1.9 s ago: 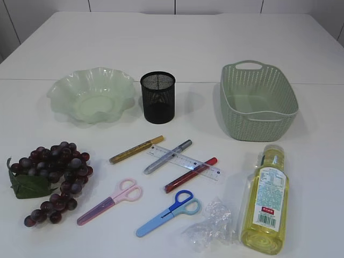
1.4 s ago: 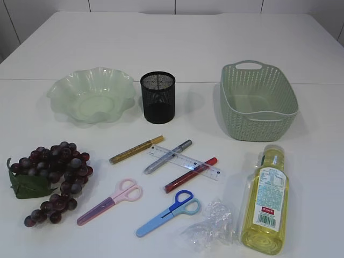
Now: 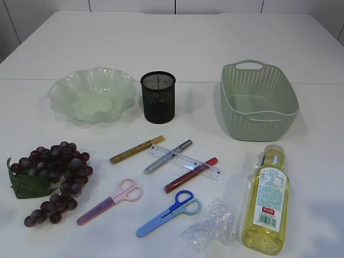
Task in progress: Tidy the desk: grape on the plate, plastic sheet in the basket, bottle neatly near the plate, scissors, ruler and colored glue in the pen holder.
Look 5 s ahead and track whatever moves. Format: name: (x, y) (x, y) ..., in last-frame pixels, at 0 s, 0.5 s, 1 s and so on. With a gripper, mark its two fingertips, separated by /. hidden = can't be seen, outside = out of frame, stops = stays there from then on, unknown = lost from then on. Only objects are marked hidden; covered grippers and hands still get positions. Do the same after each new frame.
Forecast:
bunch of dark purple grapes: (55, 177) (55, 177) (55, 177) (55, 177) (55, 177) (55, 178) (55, 178) (55, 178) (55, 178) (53, 179) (41, 165)
robot's left gripper: outside outside/(20, 143) (40, 156)/(68, 133) (50, 175)/(80, 153) (56, 177)/(84, 156) (68, 171)/(97, 153) (55, 176)/(87, 160) (64, 172)/(93, 156) (67, 175)/(92, 161) (73, 173)/(84, 168) (56, 171)/(63, 170)

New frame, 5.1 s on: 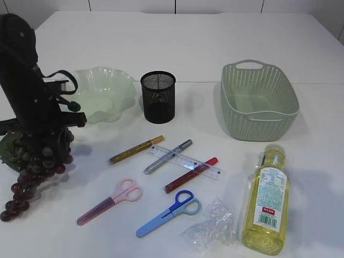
bunch of dark purple grapes: (38, 161) (42, 127) (35, 97) (34, 65) (48, 55) (65, 66) (77, 87) (91, 96) (94, 98) stops
robot's left gripper: (54, 162)/(62, 161) (58, 127)/(66, 127) (49, 94)/(57, 93) (47, 44)/(55, 44) (61, 46)/(69, 46) (82, 61)/(88, 61) (92, 78)/(103, 77) (89, 79)/(108, 78) (76, 51)/(98, 50) (54, 2)/outside outside

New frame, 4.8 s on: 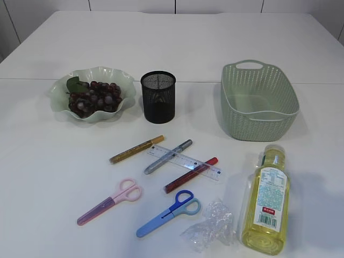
crumpled clear plastic sheet: (211, 226) (211, 226) (211, 226) (211, 226) (211, 226) (212, 228) (214, 232) (216, 233) (217, 234) stops
robot's right gripper: outside (305, 205)/(337, 192) (228, 198)/(255, 179) (215, 214)/(238, 194) (199, 202)/(226, 183) (204, 219)/(232, 199) (205, 232)/(232, 212) (198, 233)/(226, 214) (203, 238)/(231, 218) (205, 239)/(229, 223) (214, 234)/(221, 229)

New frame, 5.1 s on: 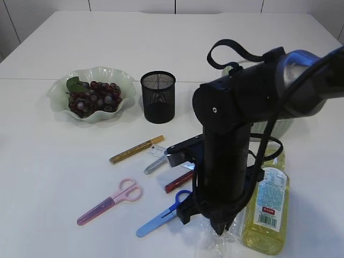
crumpled clear plastic sheet: (218, 235) (191, 202) (162, 121) (230, 57) (262, 69) (254, 106) (252, 110) stops
robot's right gripper: (216, 232)/(220, 229) (193, 198)/(195, 196) (167, 115)/(170, 114) (232, 48)/(235, 48) (267, 62)/(270, 62) (258, 75)/(279, 75) (251, 72)/(279, 72) (287, 48)/(322, 49) outside outside (297, 140)/(342, 158)

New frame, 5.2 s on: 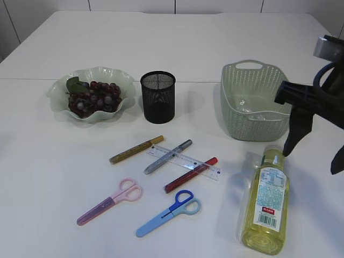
bottle of yellow liquid: (267, 202) (267, 202) (267, 202) (267, 202) (266, 200) (264, 197) (262, 196) stops
robot's right gripper: (287, 152)/(331, 168) (270, 174)/(316, 190) (262, 196)/(306, 208) (246, 205)/(287, 214) (242, 214)/(282, 221) (240, 205)/(278, 214) (238, 203)/(277, 212) (238, 212)/(277, 221) (239, 212)/(277, 222) (241, 211)/(276, 220) (246, 211)/(278, 215)

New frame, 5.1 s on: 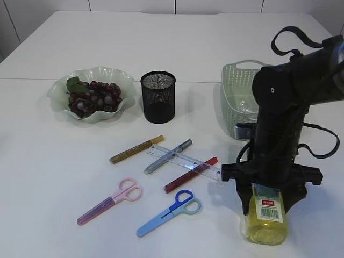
bottle of yellow liquid: (263, 193) (264, 192) (257, 179) (250, 167) (219, 155) (166, 126) (152, 109) (142, 94) (140, 83) (139, 75) (138, 73)
robot's left gripper: outside outside outside outside outside outside outside (41, 84)/(56, 90) (50, 70)/(54, 67) (67, 56)/(69, 55) (47, 22)/(43, 18)
robot's right gripper: (246, 212)/(278, 214) (251, 216)/(280, 210) (252, 200)/(279, 191) (240, 198)/(264, 186) (217, 200)/(235, 184) (162, 171)/(175, 152) (137, 154)/(145, 133) (136, 151)/(143, 129) (133, 141)/(141, 120) (129, 130)/(138, 110) (129, 128)/(138, 109)

